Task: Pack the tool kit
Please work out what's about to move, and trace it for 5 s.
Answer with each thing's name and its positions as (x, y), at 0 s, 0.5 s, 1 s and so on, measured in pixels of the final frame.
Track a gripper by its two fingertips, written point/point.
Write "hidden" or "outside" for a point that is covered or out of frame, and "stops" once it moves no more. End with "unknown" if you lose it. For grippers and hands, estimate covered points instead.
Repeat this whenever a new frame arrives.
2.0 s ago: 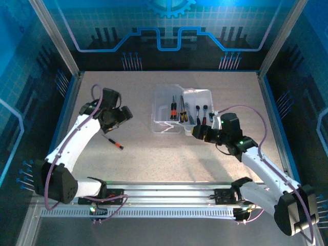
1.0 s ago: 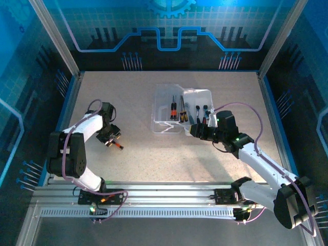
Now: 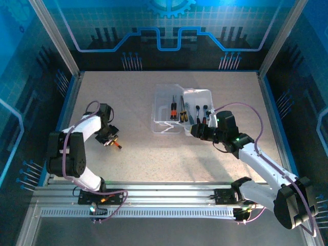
orange and black screwdriver: (113, 141) (130, 115) (165, 103) (169, 106) stops
robot's left gripper: (112, 142)/(114, 141) (129, 109)/(131, 108) (165, 102)/(167, 102) (168, 106)/(170, 106) (169, 107)/(171, 107) (168, 107)/(172, 107) (167, 106)/(172, 107) (121, 117)/(137, 109) (141, 126)/(148, 122) (150, 127)/(155, 125) (152, 127)/(153, 127)
robot's right gripper: (191, 129)/(195, 130) (193, 129)/(198, 130) (194, 128)/(199, 129) (196, 128)/(201, 130) (197, 128)/(202, 130) (197, 128)/(202, 130) (198, 128)/(203, 130) (207, 121)/(215, 124) (219, 117)/(222, 119) (218, 126)/(221, 128) (216, 126)/(220, 129)

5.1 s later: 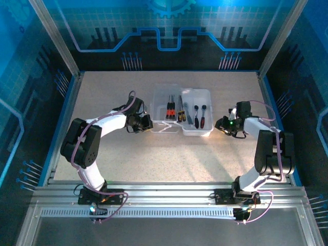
orange and black screwdriver: (168, 108) (164, 106) (162, 108) (166, 110) hidden (167, 114) (167, 114) (166, 113) (164, 113) stops
clear plastic toolbox: (182, 110) (173, 110) (165, 111) (162, 111) (170, 114) (171, 115) (171, 115) (169, 114) (166, 113) (164, 112) (163, 112)
robot's left gripper: (151, 127)/(151, 127) (141, 123)/(142, 123) (133, 119)/(134, 119) (142, 116)/(144, 116) (173, 116)/(177, 118) (154, 104)/(170, 107) (153, 110)/(171, 113) (156, 111)/(171, 112) (153, 112)/(165, 111) (149, 112)/(161, 110) (149, 112)/(161, 110)
robot's right gripper: (216, 127)/(219, 129) (205, 126)/(209, 128) (192, 129)/(196, 131) (189, 128)/(192, 131) (185, 130)/(188, 132) (189, 127)/(193, 130) (192, 126)/(199, 130) (193, 127)/(199, 131) (191, 126)/(197, 130) (185, 117)/(190, 123) (182, 111)/(186, 118)

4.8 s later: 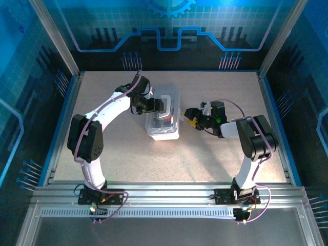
orange and black screwdriver: (162, 112) (162, 112) (161, 112) (160, 112) (161, 113) (163, 113) (163, 113) (162, 113) (162, 114) (157, 115) (156, 115)
clear plastic toolbox: (163, 112) (162, 112) (161, 113) (160, 113) (161, 113) (162, 114) (162, 113) (160, 113) (160, 113) (157, 115) (156, 116)
robot's left gripper: (149, 112)/(161, 110) (149, 112)/(161, 110) (149, 112)/(160, 110) (147, 113)/(158, 111) (147, 112)/(159, 111) (148, 112)/(160, 111) (147, 113)/(158, 111) (146, 113)/(157, 110) (146, 113)/(157, 110) (143, 114)/(155, 113) (143, 114)/(156, 115)
robot's right gripper: (183, 114)/(188, 121) (181, 110)/(185, 117) (180, 108)/(183, 115) (183, 105)/(185, 112) (177, 105)/(179, 111) (180, 108)/(182, 114) (180, 111)/(183, 117) (177, 110)/(182, 115) (177, 113)/(182, 117) (178, 112)/(181, 116) (182, 111)/(184, 115)

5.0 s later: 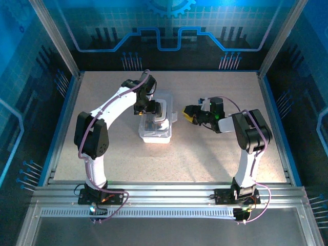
robot's right gripper: (182, 111)/(184, 115) (179, 114)/(181, 117) (174, 114)/(175, 116) (173, 112)/(175, 117) (173, 109)/(174, 115) (172, 112)/(173, 118) (170, 112)/(170, 118) (172, 110)/(173, 117) stops

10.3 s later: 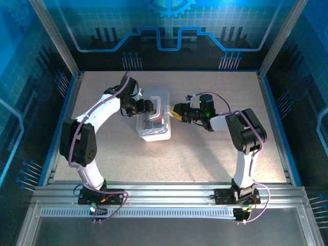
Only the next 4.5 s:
robot's left gripper: (141, 116)/(152, 113) (141, 116)/(152, 113) (141, 116)/(152, 113) (141, 116)/(152, 114) (143, 114)/(155, 112) (146, 113)/(159, 112) (138, 98)/(158, 97) (113, 114)/(133, 113) (100, 124)/(119, 123) (104, 113)/(121, 112)
robot's right gripper: (170, 110)/(172, 114) (171, 111)/(174, 115) (173, 115)/(175, 119) (170, 115)/(173, 118) (182, 114)/(186, 118) (204, 112)/(208, 117) (207, 106)/(212, 111) (207, 99)/(221, 102) (206, 118)/(223, 113) (210, 123)/(228, 119)

